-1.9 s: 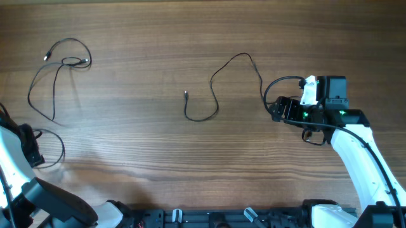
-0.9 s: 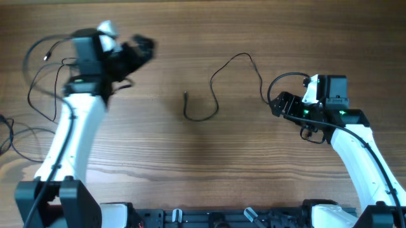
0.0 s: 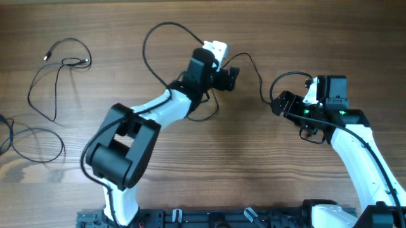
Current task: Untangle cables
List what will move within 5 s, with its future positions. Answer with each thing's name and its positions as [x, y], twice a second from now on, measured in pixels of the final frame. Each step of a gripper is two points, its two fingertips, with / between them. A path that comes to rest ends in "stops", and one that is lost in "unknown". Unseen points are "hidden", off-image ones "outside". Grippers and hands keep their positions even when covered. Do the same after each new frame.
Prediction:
thin black USB cable: [227, 87] [227, 79] [183, 70] [124, 80] [65, 118] [61, 103] [69, 85] [92, 91] [124, 113] [129, 141] [125, 133]
robot's left gripper: [217, 61]/[240, 70] [216, 49]/[216, 49] [155, 35]/[155, 35] [83, 59]/[83, 59] [7, 77]/[8, 77] [49, 56]/[50, 56] [41, 32]/[41, 32] [76, 31]/[76, 31] [142, 78]/[142, 78] [155, 118]/[155, 118] [120, 77]/[120, 77]
robot's right gripper: [272, 104]/[296, 117] [272, 104]/[296, 118] [272, 108]/[296, 122] [272, 109]/[296, 122] [272, 109]/[296, 123] [272, 110]/[296, 124] [272, 110]/[296, 124] [272, 117]/[296, 131] [273, 116]/[297, 130] stops

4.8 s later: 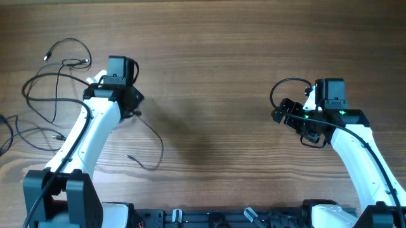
thin black USB cable: [124, 139] [127, 125] [130, 110] [132, 101] [125, 102] [125, 103] [127, 100] [130, 98] [129, 98] stops
thick dark cable: [24, 136] [24, 136] [24, 137] [24, 137] [24, 130] [24, 126] [25, 122] [27, 118] [26, 118] stops
robot's left gripper: [126, 103]/[126, 103] [115, 62]/[115, 62] [103, 96]/[130, 80] [96, 131]/[114, 111] [101, 90]/[101, 90] [107, 98]/[107, 98] [126, 87]/[126, 87] [141, 78]/[141, 78] [118, 83]/[118, 83] [108, 78]/[121, 63] [54, 99]/[77, 74]
robot's right gripper: [273, 113]/[298, 127] [273, 113]/[298, 128] [273, 114]/[298, 128] [273, 115]/[298, 129] [272, 124]/[296, 138] stops

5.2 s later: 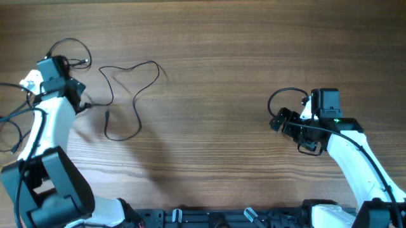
looped black cable with silver plugs: [60, 74] [60, 74] [60, 74] [60, 74] [60, 76] [60, 76] [60, 76] [60, 76] [60, 76] [59, 70] [58, 61]
thick dark cable: [23, 120] [23, 120] [23, 120] [23, 120] [26, 124] [30, 135] [33, 139] [31, 144] stops
robot's left gripper: [49, 113]/[68, 88] [67, 104]/[85, 79] [75, 95]/[75, 95] [67, 102]/[79, 86] [60, 95]/[60, 94] [35, 160]/[35, 159] [26, 165]/[26, 165] [21, 163]/[4, 134] [71, 121]/[57, 93] [59, 109]/[59, 108] [39, 69]/[39, 69]

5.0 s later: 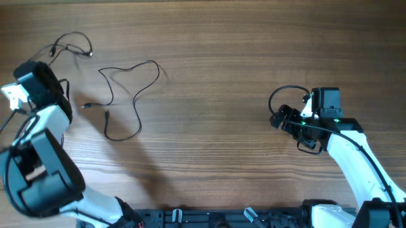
looped black cable with silver plugs: [58, 61] [62, 51] stops
robot's left gripper: [39, 69]/[39, 69] [43, 75]/[37, 46] [17, 65]/[23, 34] [66, 105]/[94, 96] [86, 120]/[124, 120] [92, 177]/[128, 170] [85, 216]/[123, 217] [89, 155]/[124, 152] [106, 124]/[135, 120] stops

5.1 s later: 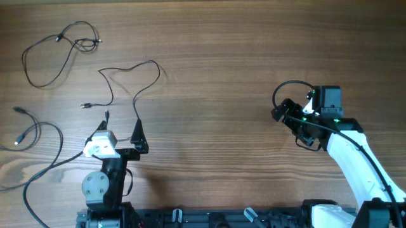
robot's right gripper: [273, 111]/[295, 129] [273, 111]/[295, 129] [273, 111]/[295, 129] [274, 97]/[297, 107] [292, 98]/[322, 97] [315, 116]/[356, 111] [296, 114]/[330, 113] [293, 117]/[328, 115] [290, 118]/[324, 116] stops

